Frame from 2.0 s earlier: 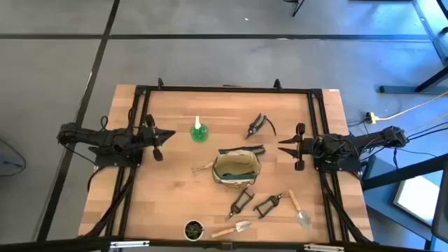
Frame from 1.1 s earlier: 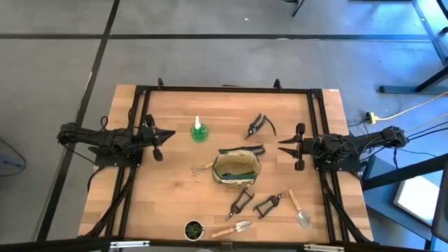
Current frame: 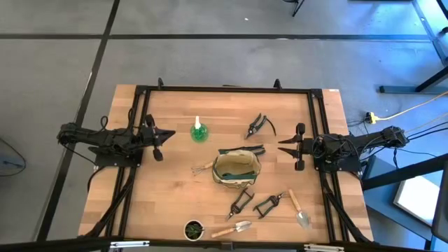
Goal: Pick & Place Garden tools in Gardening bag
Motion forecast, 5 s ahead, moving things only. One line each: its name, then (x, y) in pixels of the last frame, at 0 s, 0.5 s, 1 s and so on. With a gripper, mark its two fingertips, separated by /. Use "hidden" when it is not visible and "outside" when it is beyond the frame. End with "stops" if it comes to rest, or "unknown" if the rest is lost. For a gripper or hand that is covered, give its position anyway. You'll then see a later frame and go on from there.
robot's left gripper: (176, 132)/(176, 133) (176, 132)/(176, 133) (176, 132)/(176, 133) (176, 132)/(176, 133) (175, 130)/(175, 130) (155, 144)/(154, 145) (151, 143)/(151, 144) (170, 149)/(170, 149) (171, 149)/(171, 150) stops
robot's right gripper: (278, 148)/(278, 143) (278, 148)/(278, 143) (278, 148)/(278, 143) (278, 148)/(278, 143) (278, 148)/(278, 143) (281, 143)/(282, 138) (324, 144)/(325, 137) (331, 157)/(330, 150) (278, 174)/(273, 168) (258, 180)/(253, 175) (257, 181)/(253, 175)

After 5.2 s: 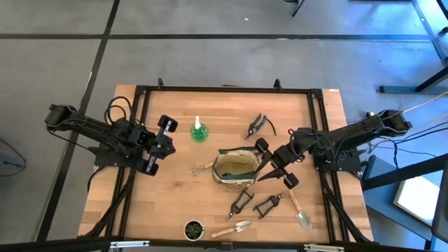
robot's right gripper: (257, 181)/(253, 175) (257, 180)/(253, 175) (254, 176)/(250, 170) (253, 177)/(250, 172) (254, 192)/(251, 187) (262, 205)/(260, 199) (270, 214)/(268, 209) (263, 204)/(262, 199) (266, 207)/(264, 198) stops

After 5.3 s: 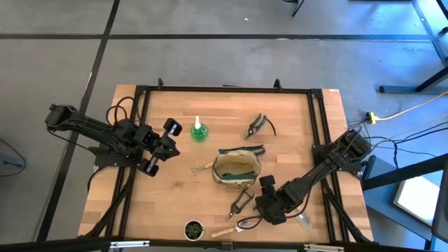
green-handled pruning shears: (269, 204) hidden hidden (246, 190) (228, 173) (230, 168) (235, 163) (236, 163) (238, 166) hidden hidden
robot's right gripper: (266, 204)/(264, 196) (265, 202)/(265, 200) (264, 205)/(264, 203) (244, 177)/(244, 175) (224, 162)/(224, 160) (233, 160)/(233, 159) (233, 156)/(233, 154) (235, 158)/(235, 157) (237, 162)/(238, 160) (239, 168)/(239, 166) (241, 169)/(241, 168)

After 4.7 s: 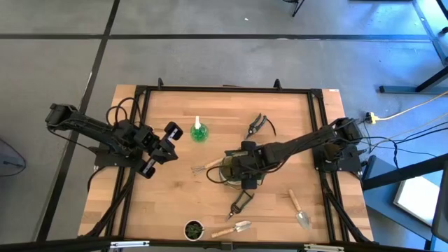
canvas gardening bag: (242, 169) (243, 170) (243, 170) (243, 169) (241, 167) (234, 160) (231, 153) (233, 150) (234, 146) stops
robot's right gripper: (240, 168)/(240, 167) (242, 171)/(242, 169) (242, 172)/(242, 170) (241, 173)/(241, 171) (235, 176)/(235, 167) (231, 170)/(231, 161) (233, 166)/(234, 157) (234, 161)/(236, 150) (236, 154)/(236, 150) (239, 147)/(239, 147) (240, 144)/(240, 144)

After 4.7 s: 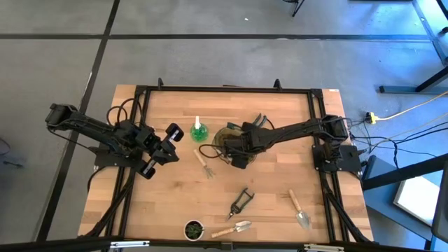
robot's right gripper: (240, 144)/(240, 144) (241, 143)/(241, 143) (239, 140)/(239, 140) (242, 137)/(242, 137) (240, 148)/(240, 148) (232, 162)/(232, 155) (233, 163)/(234, 151) (233, 159)/(235, 153) (234, 158)/(234, 157) stops

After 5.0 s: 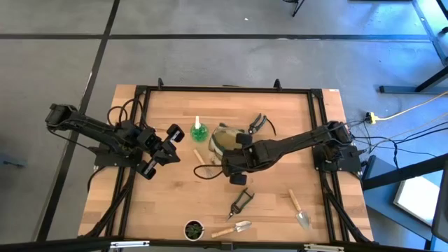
canvas gardening bag: (232, 147) (231, 153) (232, 160) stops
robot's right gripper: (232, 159)/(233, 158) (234, 164)/(234, 164) (234, 174)/(234, 173) (233, 171)/(233, 170) (232, 176)/(233, 172) (230, 176)/(231, 164) (229, 193)/(227, 179) (251, 222)/(245, 208) (253, 204)/(250, 192) (250, 211)/(244, 200) (248, 207)/(245, 198)

